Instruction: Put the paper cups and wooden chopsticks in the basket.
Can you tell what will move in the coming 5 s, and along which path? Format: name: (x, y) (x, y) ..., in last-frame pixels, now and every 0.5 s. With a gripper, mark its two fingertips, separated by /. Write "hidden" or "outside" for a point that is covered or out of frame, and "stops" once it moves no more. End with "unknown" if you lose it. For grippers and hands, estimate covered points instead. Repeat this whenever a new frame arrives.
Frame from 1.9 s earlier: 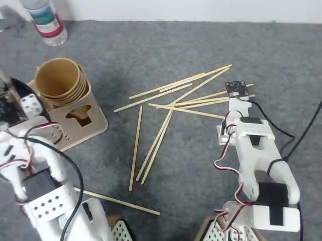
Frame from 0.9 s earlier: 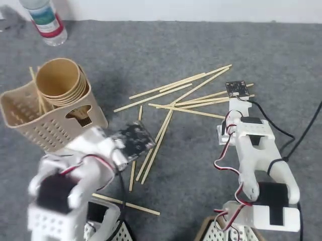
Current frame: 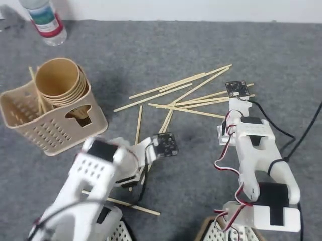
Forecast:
wooden chopstick: (114, 200) (114, 200) (114, 200) (114, 200) (114, 201) (114, 202) (114, 202) (114, 200) (116, 191) (120, 176) hidden
left gripper: (131, 173)/(132, 187) (134, 179)/(134, 193) (138, 185)/(136, 199) (141, 191)/(138, 205) (140, 196)/(138, 209) (140, 202)/(137, 212) (139, 207)/(137, 216) (141, 206)/(140, 212) (144, 195)/(143, 201) (150, 182)/(149, 187) (150, 137)/(151, 142)

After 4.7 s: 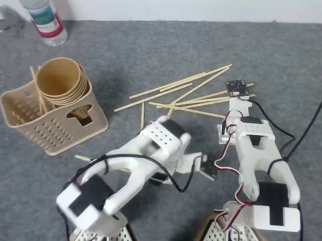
wooden chopstick: (123, 170) hidden hidden hidden (30, 107) (48, 119) hidden (48, 119) stops
wooden chopstick: (141, 145) hidden (135, 146) (135, 146) (135, 146) (135, 146) (135, 146) (135, 146) hidden hidden hidden
left gripper: (153, 178)/(152, 183) (148, 110)/(151, 114) (23, 9)/(28, 8) (0, 52)/(0, 48) (0, 72)/(10, 65) (40, 87)/(64, 81) (109, 104)/(127, 106) (128, 126)/(143, 129) (133, 121)/(144, 124) (138, 117)/(146, 119) (143, 113)/(147, 114)

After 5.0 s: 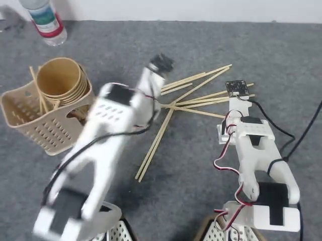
wooden chopstick: hidden (42, 70) hidden (4, 100) (7, 101) (24, 105) (38, 105) stops
left gripper: (143, 113)/(147, 114) (70, 83)/(76, 82) (16, 83)/(19, 80) (0, 97)/(0, 93) (0, 99)/(4, 92) (24, 111)/(42, 97) (127, 106)/(147, 112) (157, 98)/(171, 108) (170, 100)/(181, 111) (172, 101)/(181, 112) (174, 103)/(180, 113)
right gripper: (234, 127)/(240, 127) (234, 127)/(240, 127) (234, 127)/(240, 127) (234, 127)/(240, 127) (234, 127)/(240, 127) (234, 127)/(240, 127) (236, 127)/(241, 127) (246, 128)/(251, 129) (251, 131)/(256, 132) (251, 130)/(256, 131) (250, 129)/(255, 130)

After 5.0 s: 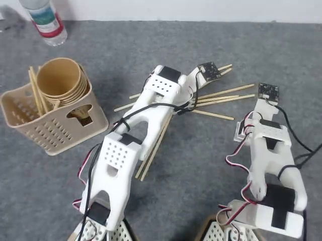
wooden chopstick: (191, 111) (190, 113) (189, 99) (190, 80) hidden hidden hidden (8, 98) (21, 102) (31, 105) (31, 105)
left gripper: (174, 103)/(180, 113) (181, 110)/(184, 118) (184, 100)/(186, 105) (171, 64)/(175, 66) (90, 45)/(94, 44) (0, 61)/(0, 58) (0, 75)/(0, 71) (0, 88)/(0, 84) (0, 100)/(4, 87) (27, 100)/(48, 93) (124, 121)/(141, 126)

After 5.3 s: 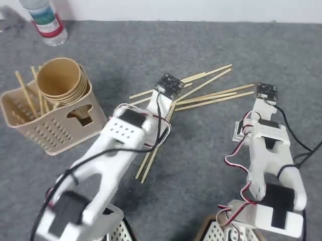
wooden chopstick: (156, 140) (157, 141) (158, 142) (158, 143) hidden hidden (10, 103) (32, 107) (42, 111) (47, 115) (51, 118)
wooden chopstick: (158, 144) (162, 146) (165, 147) stops
left gripper: (146, 133)/(160, 139) (151, 134)/(162, 139) (157, 136)/(163, 140) (157, 124)/(162, 126) (104, 91)/(110, 91) (10, 81)/(13, 78) (0, 88)/(0, 84) (0, 104)/(12, 87) (48, 117)/(63, 105) (109, 129)/(123, 127) (158, 139)/(171, 144)

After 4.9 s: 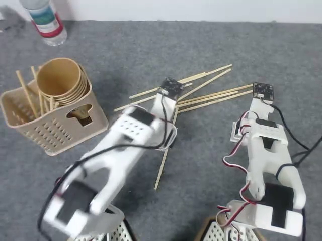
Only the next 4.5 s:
wooden chopstick: (167, 149) (166, 148) (163, 147) hidden (109, 68) hidden (11, 105) (27, 104) (33, 104) (33, 104)
wooden chopstick: (217, 101) (219, 101) (227, 101) stops
left gripper: (157, 138)/(171, 144) (162, 140)/(173, 144) (164, 134)/(168, 137) (148, 105)/(152, 107) (85, 75)/(89, 74) (0, 76)/(0, 72) (3, 88)/(6, 84) (21, 87)/(33, 81) (97, 95)/(113, 95) (162, 96)/(177, 104)

